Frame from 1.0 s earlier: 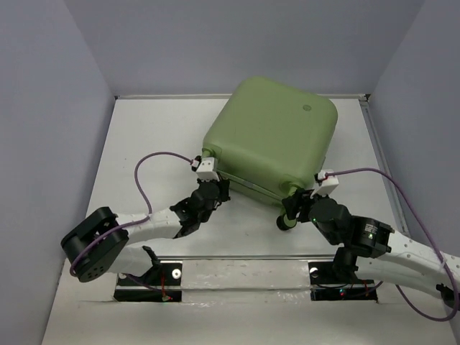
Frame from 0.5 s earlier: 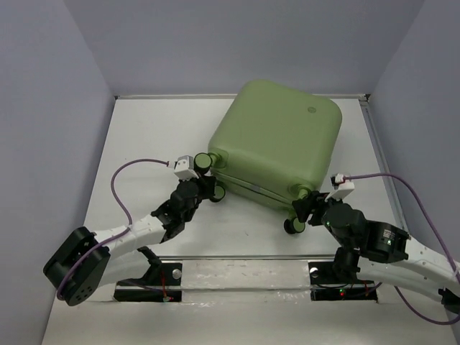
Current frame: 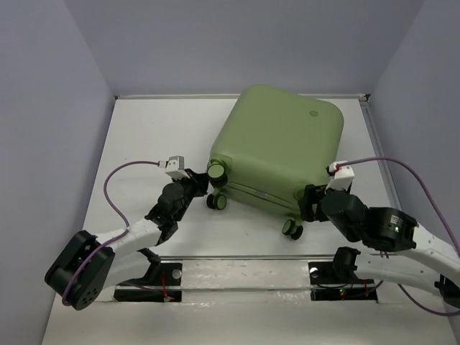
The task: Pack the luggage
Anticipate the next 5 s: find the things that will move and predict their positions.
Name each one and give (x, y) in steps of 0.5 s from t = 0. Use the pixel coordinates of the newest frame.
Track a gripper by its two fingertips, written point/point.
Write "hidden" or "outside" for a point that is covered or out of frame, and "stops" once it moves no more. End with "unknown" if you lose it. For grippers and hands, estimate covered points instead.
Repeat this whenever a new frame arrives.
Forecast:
green hard-shell suitcase: (276, 155) (271, 157) (272, 157) (273, 154) (270, 146) (270, 143) stops
robot's left gripper: (207, 173)/(207, 173) (202, 175)/(202, 175) (207, 181)/(207, 181) (218, 189)/(218, 189) (243, 205)/(243, 205) (241, 202)/(241, 202) (238, 196)/(238, 196) (238, 196)/(238, 196) (239, 196)/(239, 196) (238, 196)/(238, 196) (225, 187)/(225, 187)
robot's right gripper: (298, 199)/(321, 195) (308, 171)/(338, 169) (309, 147)/(337, 152) (314, 119)/(331, 127) (289, 101)/(306, 101) (247, 203)/(264, 186) (242, 217)/(265, 203) (250, 211)/(275, 199) (245, 190)/(262, 183) (247, 191)/(259, 186) (253, 198)/(265, 193)

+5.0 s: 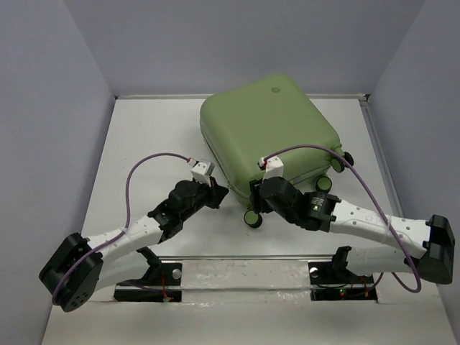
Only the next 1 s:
robot's left gripper: (225, 187)/(225, 187) (179, 160)/(198, 156) (145, 162)/(164, 159)
robot's right gripper: (253, 198)/(265, 193) (244, 199)/(255, 193) (239, 199)/(260, 182)

